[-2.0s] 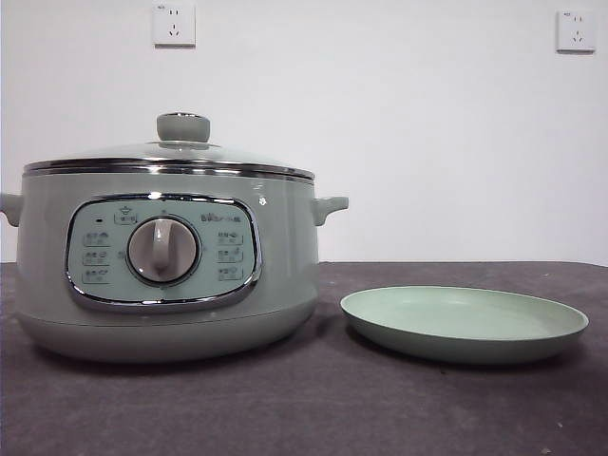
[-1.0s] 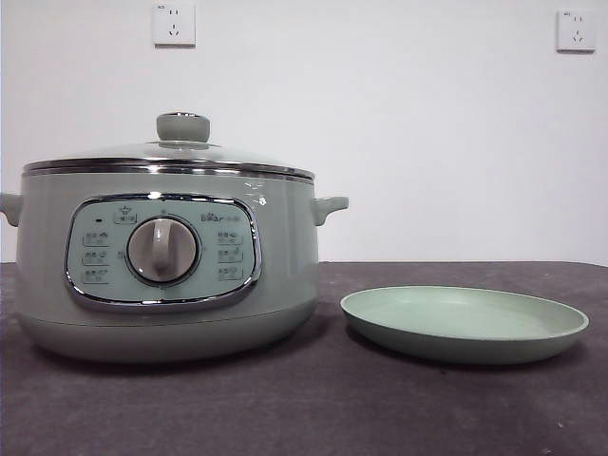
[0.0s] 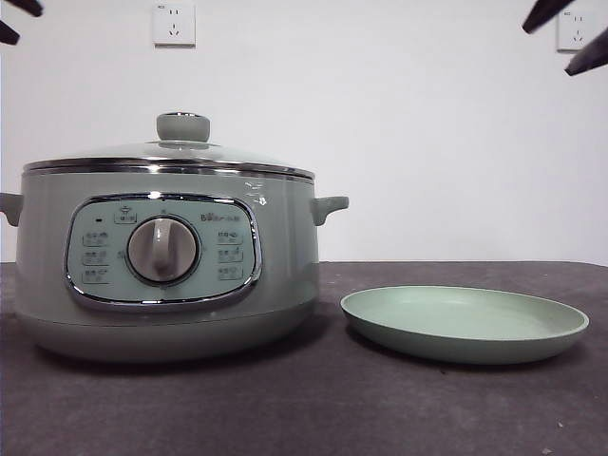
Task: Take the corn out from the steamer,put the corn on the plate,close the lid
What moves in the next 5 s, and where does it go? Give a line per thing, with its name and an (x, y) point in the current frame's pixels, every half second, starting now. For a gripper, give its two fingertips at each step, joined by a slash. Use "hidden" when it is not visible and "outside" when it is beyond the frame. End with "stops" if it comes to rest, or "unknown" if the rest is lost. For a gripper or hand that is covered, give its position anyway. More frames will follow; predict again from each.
glass steamer lid: (169, 155) (169, 155) (169, 155) (162, 143) (113, 60) hidden hidden hidden hidden hidden (95, 0)
yellow corn cob: hidden hidden hidden hidden hidden hidden hidden hidden hidden (301, 69) (427, 91)
left gripper: (17, 41)/(41, 13) (83, 64)/(129, 28) (138, 97)/(194, 73) (150, 127)/(205, 122) (97, 43)/(150, 39) outside outside outside outside outside outside
right gripper: (525, 29)/(567, 73) (518, 23)/(573, 79) (515, 20)/(575, 81) (503, 19)/(562, 82) (416, 16)/(472, 87) (271, 62)/(340, 116) (182, 134)/(255, 158) (153, 215)/(234, 225) (171, 237)/(205, 236) (263, 101)/(300, 88) (407, 99)/(440, 73)

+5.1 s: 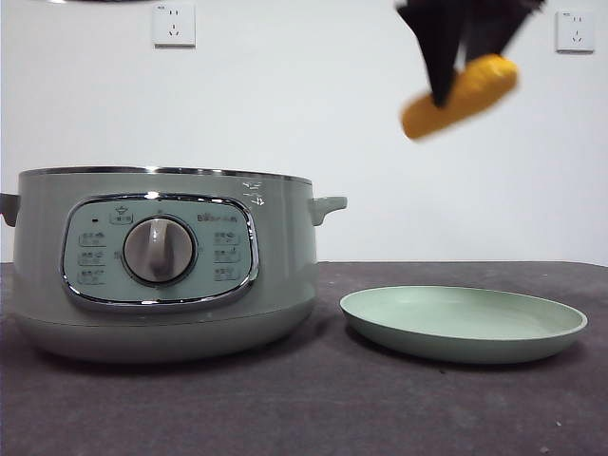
glass steamer lid: (95, 0) (83, 15) (87, 20) (88, 20) (95, 24) (118, 55) (149, 116) (163, 145) (169, 154) stops
yellow corn cob: (460, 97) (511, 207) (486, 287) (480, 306) (483, 312) stops
left gripper: outside outside outside outside outside outside (135, 86)/(192, 86) (153, 126)/(208, 125) (158, 138)/(212, 135) (117, 54)/(171, 38) (58, 8)/(78, 5)
right gripper: (439, 106)/(471, 78) (490, 218)/(519, 195) (466, 296)/(497, 280) (456, 313)/(496, 298) (443, 290)/(513, 282) (452, 191)/(527, 195) (472, 133)/(550, 143) (483, 131)/(561, 140) (486, 131)/(564, 140) (494, 124)/(559, 132) (533, 77)/(549, 79)

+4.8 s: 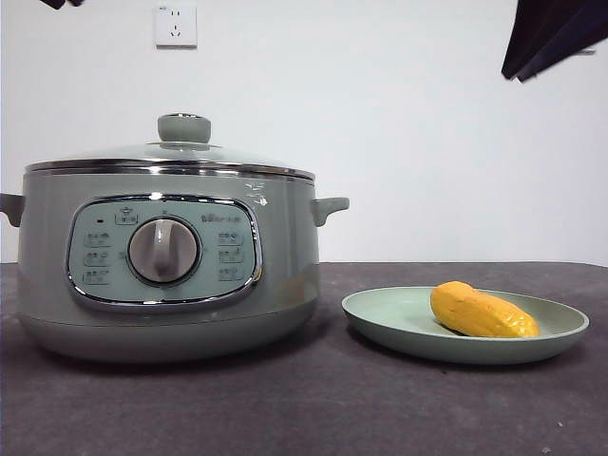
right gripper: (506, 78)/(522, 81) (565, 76)/(582, 78) (571, 87)/(589, 89) (576, 97)/(594, 99) (578, 102)/(597, 103) (579, 104)/(599, 105) (579, 104)/(599, 105) (579, 104)/(599, 105) (579, 104)/(599, 105) outside outside

